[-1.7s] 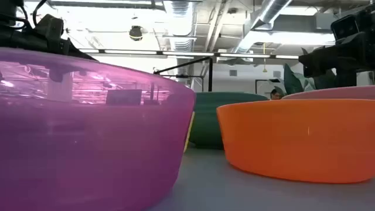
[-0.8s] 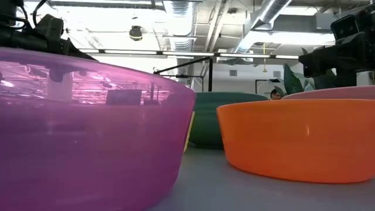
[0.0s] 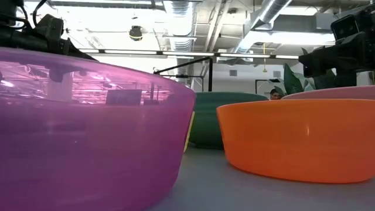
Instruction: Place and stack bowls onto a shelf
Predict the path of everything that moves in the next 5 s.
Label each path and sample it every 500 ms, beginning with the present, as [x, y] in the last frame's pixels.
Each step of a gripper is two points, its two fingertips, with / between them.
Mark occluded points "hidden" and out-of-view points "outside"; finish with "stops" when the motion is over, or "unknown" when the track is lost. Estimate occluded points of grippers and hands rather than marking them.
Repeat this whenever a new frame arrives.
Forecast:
robot's left gripper: [100, 60]/[100, 60] [100, 60]/[100, 60] [100, 48]/[100, 47] [92, 6]/outside outside outside outside outside [32, 43]/outside [32, 92]/outside [11, 102]/outside
robot's right gripper: [315, 55]/[302, 61] [315, 55]/[302, 61] [315, 55]/[302, 61] [315, 55]/[302, 61] [315, 55]/[301, 61] [305, 16]/[296, 31] [306, 6]/[297, 22] [303, 15]/[295, 31] [302, 22]/[295, 37] [302, 24]/[295, 39] [302, 26]/[295, 41]

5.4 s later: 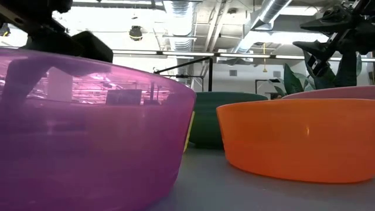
translucent purple bowl: [82, 134] [82, 134] [93, 134] [97, 135] [106, 137] [116, 138] stops
translucent lime green bowl: hidden hidden hidden hidden hidden [35, 28] [19, 72] [14, 89] stops
robot's left gripper: [9, 106]/outside [5, 107]/outside outside outside [49, 49]/[49, 49] [72, 22]/[72, 22] [53, 55]/[53, 55] [35, 73]/[35, 73] [51, 72]/[39, 62] [139, 41]/[144, 30] [156, 67]/[160, 57]
robot's right gripper: [302, 28]/[295, 43] [302, 28]/[296, 43] [302, 28]/[296, 43] [302, 30]/[296, 45] [302, 30]/[296, 45] [302, 32]/[296, 46] [301, 32]/[295, 47] [299, 34]/[294, 48] [299, 34]/[294, 48] [299, 38]/[294, 52] [299, 40]/[295, 54]

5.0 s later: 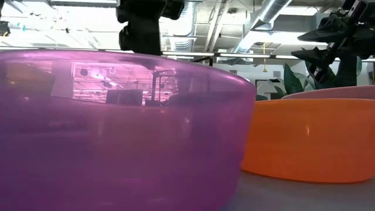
translucent purple bowl: [117, 138] [117, 138] [117, 138] [117, 138] [118, 137] [120, 133] [122, 130] stops
translucent yellow bowl: [141, 134] [141, 134] [141, 134] [141, 134] [140, 133] [140, 131] [141, 119] [131, 83] [97, 42] [63, 1] [26, 32]
robot's left gripper: [156, 67]/[160, 57] [156, 80]/[155, 74] [160, 99]/[156, 95] [160, 116]/[155, 114] [157, 117]/[156, 117] [154, 116]/[154, 116] [160, 89]/[160, 89] [158, 57]/[158, 57] [134, 9]/[134, 9] outside [41, 19]/[41, 19]
robot's right gripper: [299, 40]/[295, 54] [300, 43]/[295, 57] [301, 46]/[296, 60] [301, 47]/[297, 61] [301, 47]/[297, 61] [301, 47]/[297, 61] [301, 47]/[297, 61] [301, 47]/[297, 61] [301, 47]/[297, 61] [300, 50]/[296, 63] [298, 51]/[295, 64]

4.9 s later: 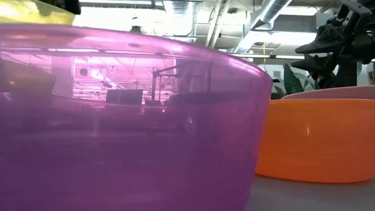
translucent yellow bowl: [28, 23] [16, 67] [15, 77] [15, 80] stops
dark green bowl: [217, 119] [217, 119] [217, 119] [217, 119] [217, 119] [217, 119] [217, 119] [220, 119] [224, 115] [213, 56] [159, 51]
robot's left gripper: [47, 11]/[47, 11] [31, 41]/[31, 41] [29, 52]/[29, 51] [46, 42]/[41, 27] [145, 46]/[152, 39] [180, 91]/[190, 88] [183, 100]/[192, 98] [190, 106]/[194, 105] [196, 97]/[196, 97] [192, 64]/[192, 64] [149, 50]/[149, 50]
robot's right gripper: [298, 51]/[295, 64] [298, 51]/[295, 64] [297, 52]/[295, 64] [297, 52]/[294, 64] [297, 52]/[295, 65] [299, 56]/[296, 69] [299, 58]/[297, 70] [299, 59]/[297, 72] stops

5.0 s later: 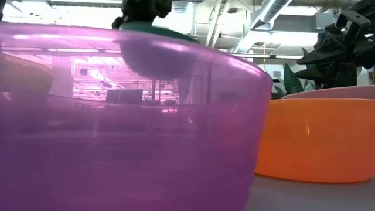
dark green bowl: [159, 51] [145, 83] [145, 91] [144, 93] stops
robot's left gripper: [149, 50]/[149, 50] [135, 79]/[135, 79] [138, 81]/[138, 81] [139, 81]/[141, 80] [134, 72]/[139, 68] [167, 15]/[171, 6] [221, 7]/[226, 0] [264, 38]/[268, 36] [259, 75]/[259, 77] [258, 96]/[256, 99] [252, 109]/[251, 110]
robot's right gripper: [300, 62]/[298, 74] [300, 62]/[298, 74] [300, 62]/[298, 74] [300, 62]/[298, 74] [300, 62]/[298, 74] [300, 62]/[298, 74] [303, 69]/[302, 81] [304, 68]/[302, 81] [305, 68]/[303, 80] [306, 70]/[304, 82] [306, 71]/[305, 84]

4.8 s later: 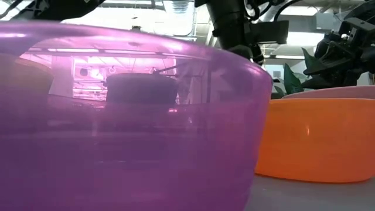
blue-grey bowl: hidden hidden [252, 97] [250, 48] [200, 11] [147, 18] [146, 57] [146, 67] [147, 69] [145, 69] [141, 69]
robot's left gripper: [255, 101]/[253, 105] [245, 119]/[245, 119] [247, 96]/[247, 96] [258, 51]/[258, 51] outside outside [152, 44]/[152, 44] [161, 56]/[161, 56] [158, 57]/[158, 57] [157, 56]/[157, 56] [152, 58]/[154, 54]
robot's right gripper: [306, 71]/[305, 84] [307, 71]/[305, 84] [308, 74]/[306, 86] [311, 80]/[310, 92] stops

